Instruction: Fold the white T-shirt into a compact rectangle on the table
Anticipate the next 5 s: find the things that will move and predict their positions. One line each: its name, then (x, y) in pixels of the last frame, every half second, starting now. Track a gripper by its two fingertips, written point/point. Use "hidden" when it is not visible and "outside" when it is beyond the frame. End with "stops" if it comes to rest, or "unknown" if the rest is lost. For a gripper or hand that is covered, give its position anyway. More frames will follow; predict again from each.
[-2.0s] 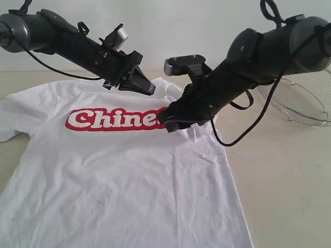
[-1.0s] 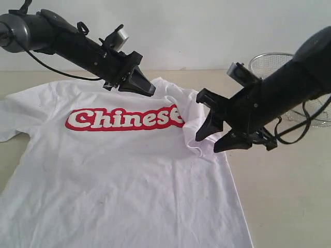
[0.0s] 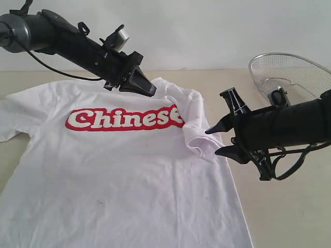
robot's right gripper: (232, 117)/(239, 135) (229, 126)/(236, 145) (232, 121)/(239, 139) (237, 120)/(241, 139) (222, 111)/(226, 130) (222, 125)/(226, 145) (232, 126)/(236, 145) (228, 118)/(232, 136) (234, 127)/(234, 127) (239, 90)/(239, 90) (260, 72)/(260, 72)

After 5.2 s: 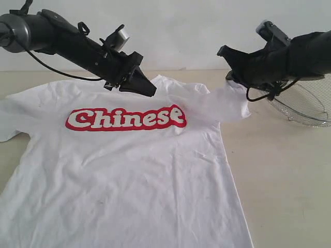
robot's right gripper: (258, 71)/(258, 71) (263, 57)/(263, 57) (255, 58)/(267, 66) (246, 45)/(246, 45) (227, 80)/(227, 80) (229, 75)/(229, 75) (232, 83)/(232, 83) (229, 86)/(230, 86) (230, 91)/(230, 91) (229, 85)/(229, 85) (230, 83)/(230, 83)

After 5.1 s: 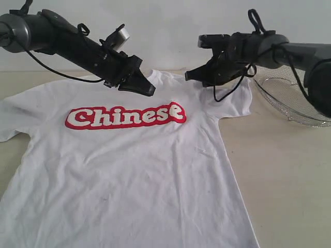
robot's left gripper: (156, 93)/(156, 93) (148, 87)/(148, 86) (125, 93)/(126, 92) (100, 109)/(102, 109) (89, 131)/(91, 131) (89, 132)/(91, 131) (89, 132)/(91, 131) (89, 131)/(90, 131) (88, 129)/(89, 128) (87, 131)/(89, 130) (65, 120)/(66, 119)
robot's right gripper: (231, 80)/(231, 80) (257, 68)/(257, 68) (280, 97)/(280, 97) stops

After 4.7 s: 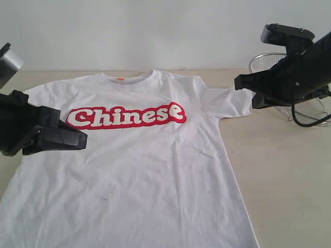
robot's left gripper: (86, 138)/(87, 138) (22, 104)/(24, 103) outside (6, 128)/(6, 127) (0, 137)/(1, 134) (15, 144)/(20, 120) (21, 136)/(24, 113) (15, 124)/(19, 104) (18, 114)/(18, 113) (46, 117)/(47, 116) (57, 126)/(58, 125)

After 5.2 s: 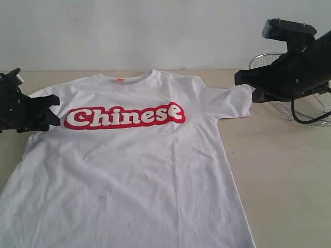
robot's left gripper: (52, 129)/(61, 125) (36, 129)/(53, 107) (26, 122)/(42, 98) (5, 132)/(24, 108) outside outside/(3, 52) outside/(4, 50) outside outside outside/(2, 101) (4, 95)/(3, 112)
robot's right gripper: (281, 91)/(281, 91) (281, 90)/(281, 90) (281, 89)/(281, 89) (281, 89)/(281, 89) (281, 89)/(281, 89) (281, 89)/(281, 89) (291, 56)/(291, 56) (294, 46)/(294, 46) (288, 59)/(288, 59) (288, 60)/(288, 60) (286, 64)/(286, 64)

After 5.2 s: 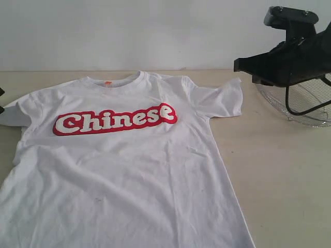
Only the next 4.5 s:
robot's left gripper: (4, 95)/(4, 113) (16, 101)/(14, 118) (19, 114)/(18, 121) (22, 100)/(22, 101) (49, 94)/(49, 95) (67, 95)/(67, 96) (67, 103)/(67, 104) (66, 105)/(66, 106) (69, 96)/(77, 102) (53, 77)/(55, 73)

